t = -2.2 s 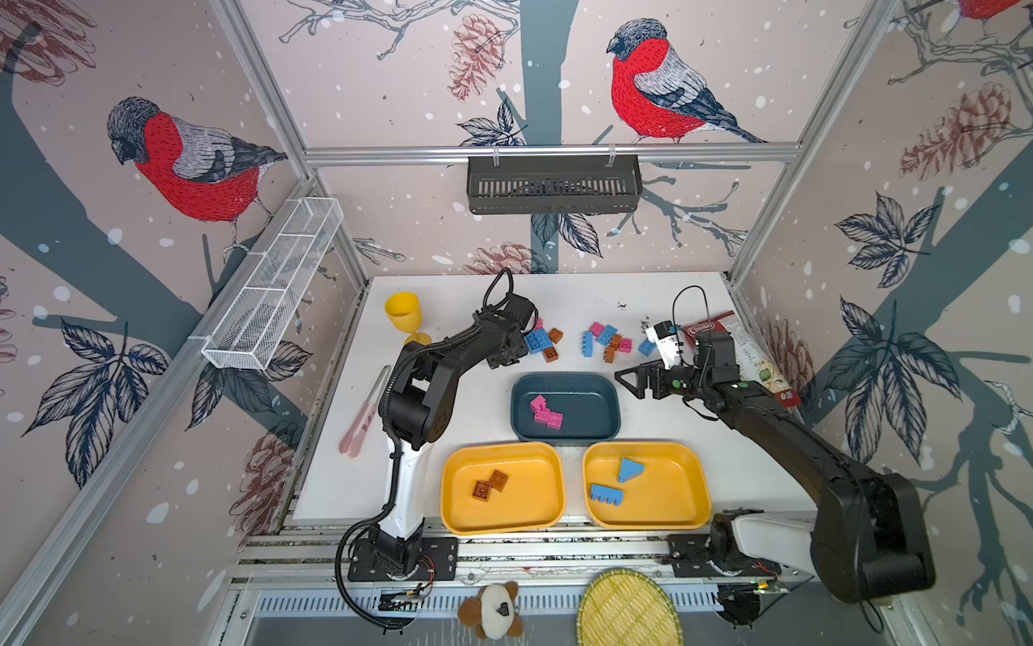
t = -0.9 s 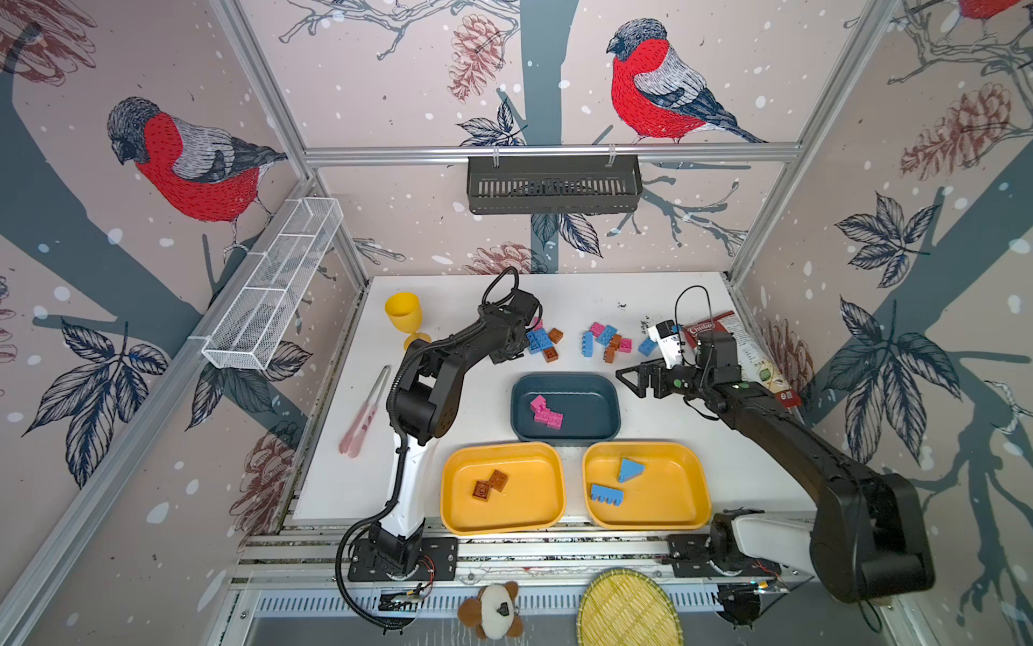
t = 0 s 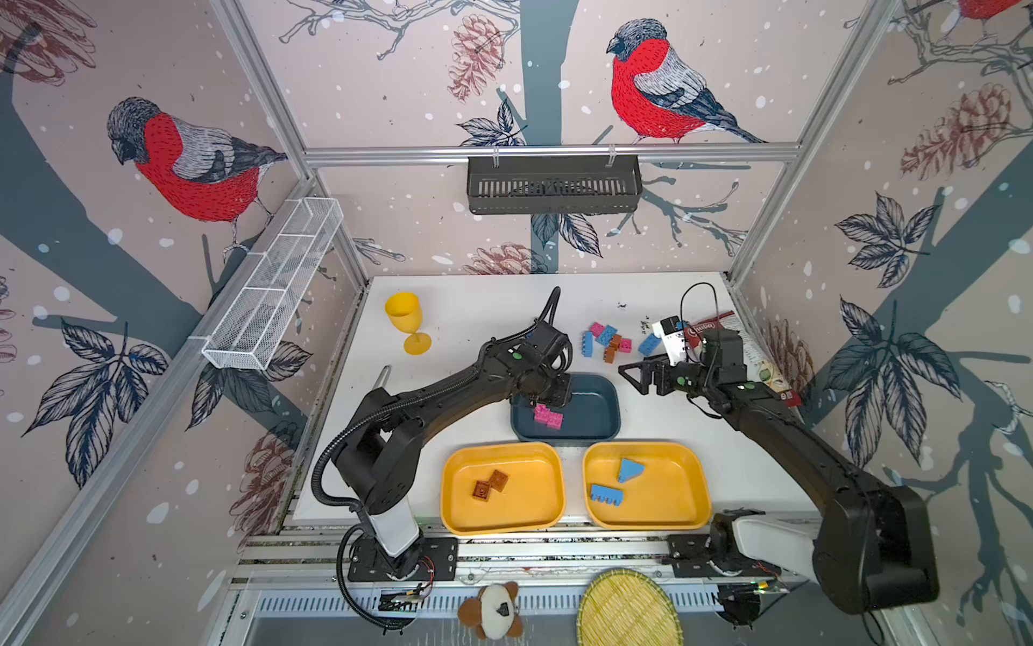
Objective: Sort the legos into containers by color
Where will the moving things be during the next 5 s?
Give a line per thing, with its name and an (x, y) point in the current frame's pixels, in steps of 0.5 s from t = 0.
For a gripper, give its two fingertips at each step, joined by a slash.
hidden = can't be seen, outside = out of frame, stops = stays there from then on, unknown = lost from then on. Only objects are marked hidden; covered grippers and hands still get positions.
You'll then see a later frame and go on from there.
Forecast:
long blue lego: hidden hidden (534, 342) hidden hidden hidden hidden hidden hidden hidden (610, 451)
robot's left gripper: (561, 396)/(572, 399) (544, 361)/(570, 366) (516, 340)/(537, 340) (521, 343)/(541, 341) (514, 343)/(533, 342) (515, 340)/(535, 339) (519, 340)/(534, 339) (516, 338)/(527, 338) (539, 346)/(551, 349) (588, 417)/(598, 427) (599, 441)/(609, 457)

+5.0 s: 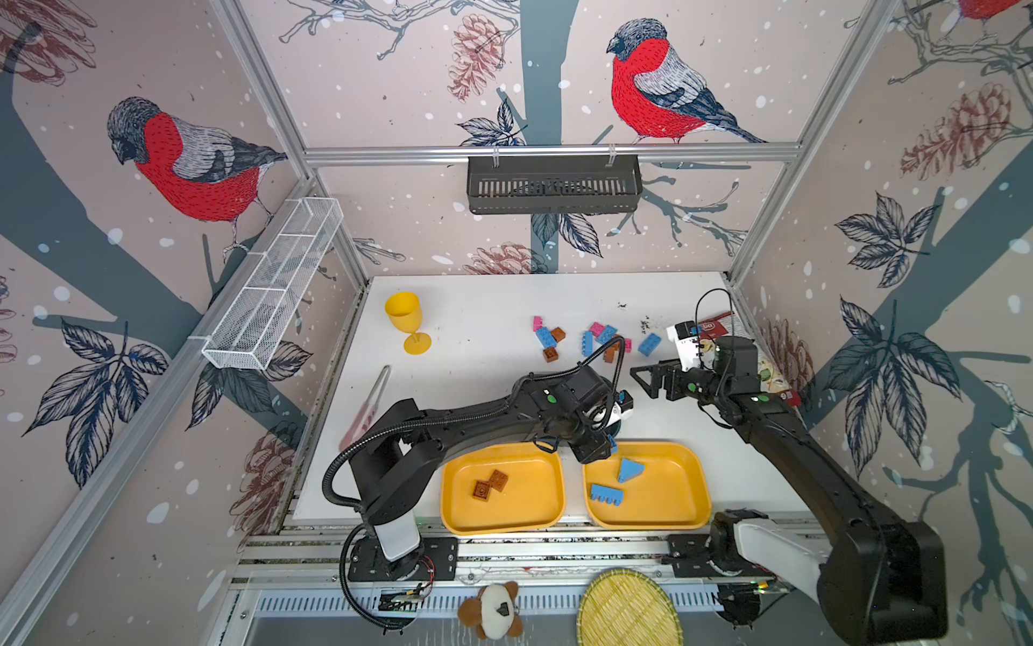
long blue lego: (610, 451) (607, 470) stops
pink square lego: (537, 321) hidden hidden hidden hidden hidden hidden hidden hidden (555, 396) (555, 396)
robot's left gripper: (599, 441)/(609, 457) (578, 371)/(597, 391) (534, 318)/(557, 323) (526, 317)/(545, 318) (531, 321)/(540, 322) (537, 306)/(546, 307) (562, 356)/(570, 359) (555, 397)/(563, 400) (537, 394)/(552, 399) (537, 362)/(562, 368) (532, 334)/(556, 335)

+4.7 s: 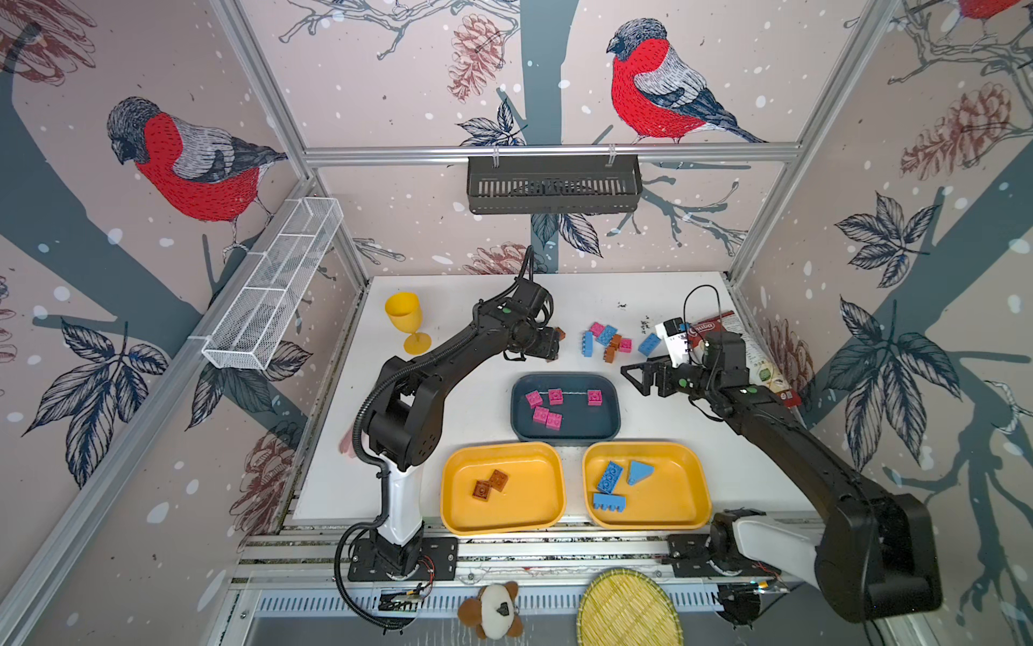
long blue lego: hidden hidden hidden (537, 336) (537, 336) hidden hidden (599, 388) (614, 442) (613, 463) (610, 467)
robot's left gripper: (533, 346)/(558, 350) (532, 337)/(555, 336) (532, 340)/(552, 338) (524, 334)/(543, 333) (529, 330)/(549, 331) (532, 336)/(545, 337) (539, 328)/(550, 330) (580, 370)/(592, 375) (612, 444)/(621, 454) (612, 451)/(628, 470) (564, 362)/(587, 374)
robot's right gripper: (623, 370)/(646, 362) (624, 370)/(647, 361) (623, 371)/(646, 363) (623, 371)/(646, 363) (623, 371)/(646, 363) (623, 371)/(646, 363) (623, 370)/(646, 363) (627, 368)/(650, 361) (637, 378)/(664, 373) stops

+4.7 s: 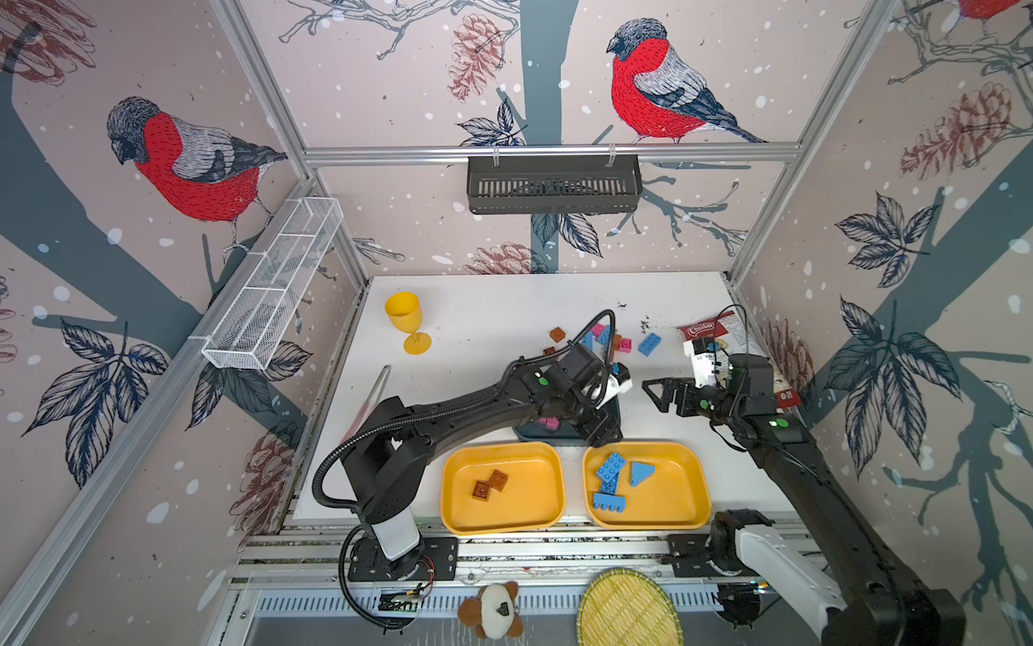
brown square lego: (550, 354) (550, 354) (550, 354) hidden hidden hidden hidden hidden hidden (521, 472) (521, 472)
robot's left gripper: (602, 419)/(620, 439) (546, 341)/(569, 348) (537, 344)/(560, 347) (541, 354)/(563, 355) (544, 356)/(556, 357) (541, 349)/(552, 350) (537, 340)/(549, 342) (527, 410)/(539, 414) (503, 465)/(526, 471) (488, 401)/(523, 405) (467, 386)/(496, 378)
robot's right gripper: (644, 384)/(672, 383) (639, 378)/(665, 376) (634, 374)/(659, 373) (632, 374)/(656, 372) (632, 373)/(656, 371) (632, 373)/(657, 371) (632, 369)/(656, 367) (625, 363)/(648, 359) (613, 363)/(637, 357) (583, 353)/(607, 342) (552, 343)/(578, 330)

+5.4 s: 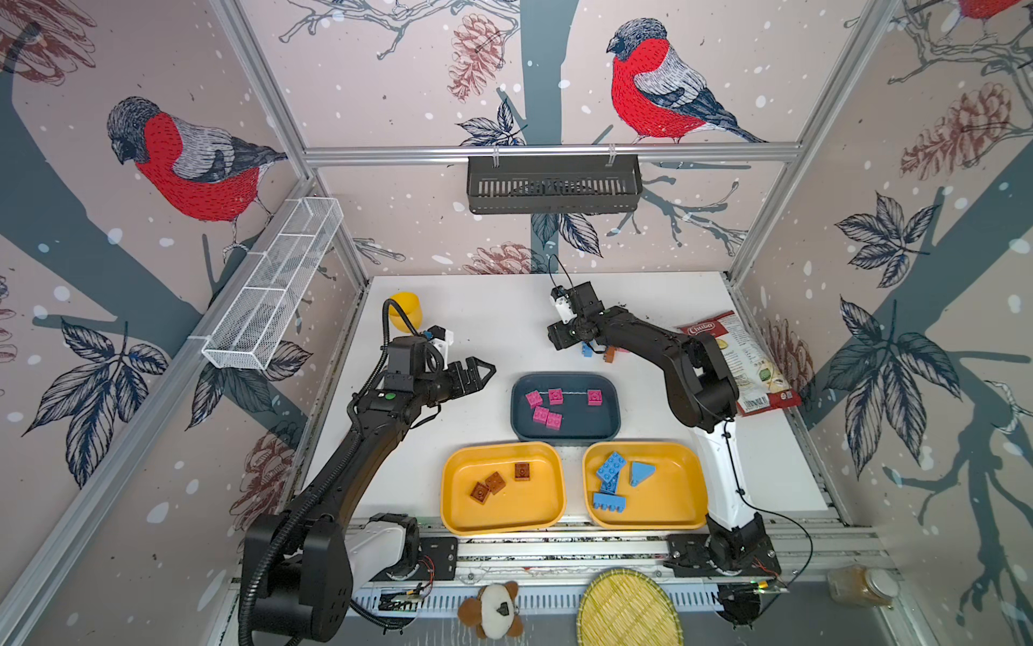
brown square lego: hidden hidden hidden (537, 431) (545, 474) stops
long blue lego: (587, 344) (587, 344) hidden (587, 344) (587, 344) hidden (587, 344) hidden hidden hidden (635, 484)
robot's left gripper: (468, 379)/(494, 369) (466, 378)/(492, 368) (463, 378)/(489, 367) (465, 378)/(489, 365) (469, 379)/(491, 367) (472, 376)/(494, 365) (472, 377)/(494, 365) (472, 377)/(494, 366) (473, 376)/(495, 365) (487, 370)/(504, 360) (493, 372)/(510, 363)
robot's right gripper: (549, 335)/(570, 326) (554, 333)/(564, 329) (541, 350)/(549, 344) (534, 440)/(537, 428) (545, 417)/(557, 390) (573, 339)/(596, 332) (576, 336)/(596, 335) (578, 340)/(585, 340) (584, 333)/(591, 332) (607, 402)/(615, 401) (621, 474)/(634, 475)

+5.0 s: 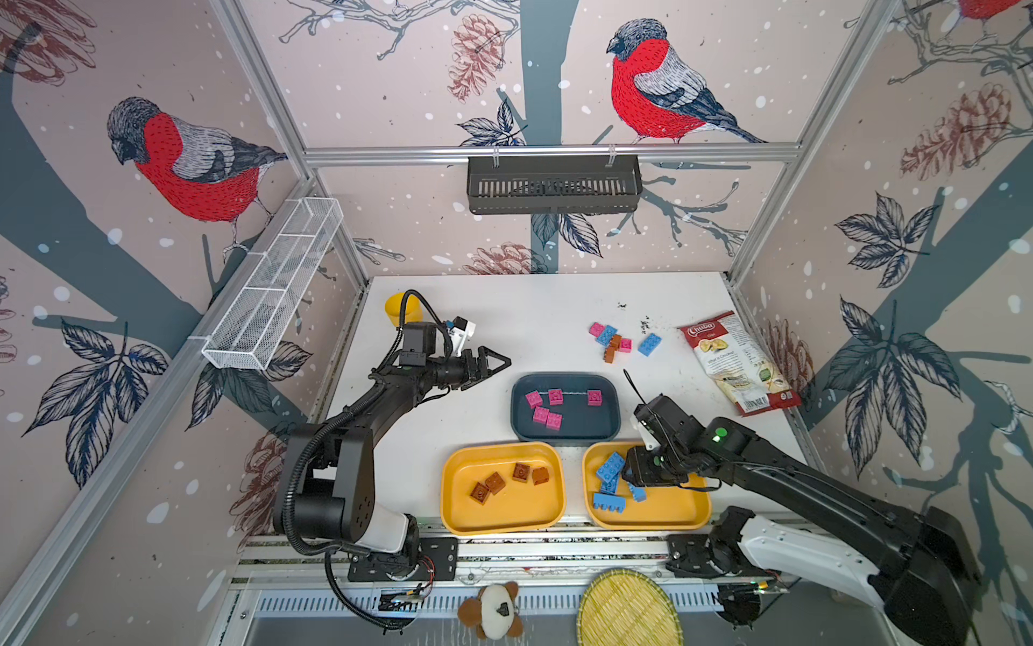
brown square lego: (609, 354) (609, 354) (609, 354) (609, 354) (609, 354) (609, 354) hidden hidden (515, 507) stops
robot's left gripper: (493, 372)/(510, 363) (492, 368)/(510, 360) (490, 365)/(507, 357) (486, 364)/(504, 355) (483, 364)/(501, 356) stops
robot's right gripper: (619, 473)/(636, 474) (631, 389)/(662, 395) (621, 344)/(651, 347) (596, 347)/(619, 348) (595, 347)/(608, 349) (602, 345)/(609, 345) (553, 388)/(560, 384) (517, 478)/(520, 469) (540, 419)/(554, 398) (594, 343)/(616, 331) (592, 330)/(609, 317)

